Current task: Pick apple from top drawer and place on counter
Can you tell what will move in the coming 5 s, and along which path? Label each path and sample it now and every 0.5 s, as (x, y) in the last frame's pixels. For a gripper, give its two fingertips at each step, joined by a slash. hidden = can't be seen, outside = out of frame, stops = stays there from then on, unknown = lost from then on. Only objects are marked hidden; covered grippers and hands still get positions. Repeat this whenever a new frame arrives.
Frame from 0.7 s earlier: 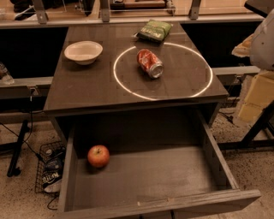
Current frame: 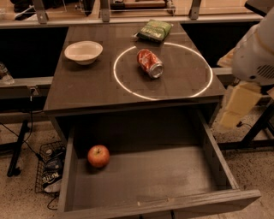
red apple: (98, 156) (98, 156) (98, 156) (98, 156) (98, 156) (98, 156) (98, 156) (98, 156) (97, 156) (98, 157) (114, 150)
robot gripper: (220, 130)/(217, 64) (183, 143)/(183, 84) (146, 156)/(148, 104) (139, 163)/(143, 112) (132, 170)/(137, 120) (125, 175)/(131, 126) (114, 177)/(120, 130) (104, 179)/(109, 133) (94, 175)/(98, 139) (89, 170)/(92, 145) (104, 163)/(107, 139)

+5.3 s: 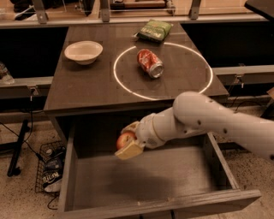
red apple: (128, 142) (139, 132) (139, 118) (122, 79) (109, 57) (114, 56) (121, 58) (121, 69) (119, 77) (119, 79) (119, 80)
robot gripper: (118, 156)/(121, 132) (128, 146)/(132, 121) (128, 133)/(132, 106) (110, 100)/(114, 65) (97, 80)/(99, 41) (103, 76)/(105, 42) (110, 72)/(114, 46) (109, 80)/(115, 58) (106, 85)/(113, 65) (106, 86)/(114, 67) (114, 76)/(122, 57)

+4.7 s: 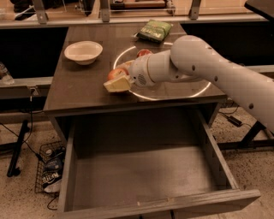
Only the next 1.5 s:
robot gripper: (106, 86)/(114, 68) (118, 71)/(126, 51) (130, 55)/(138, 34) (138, 44)/(146, 22)

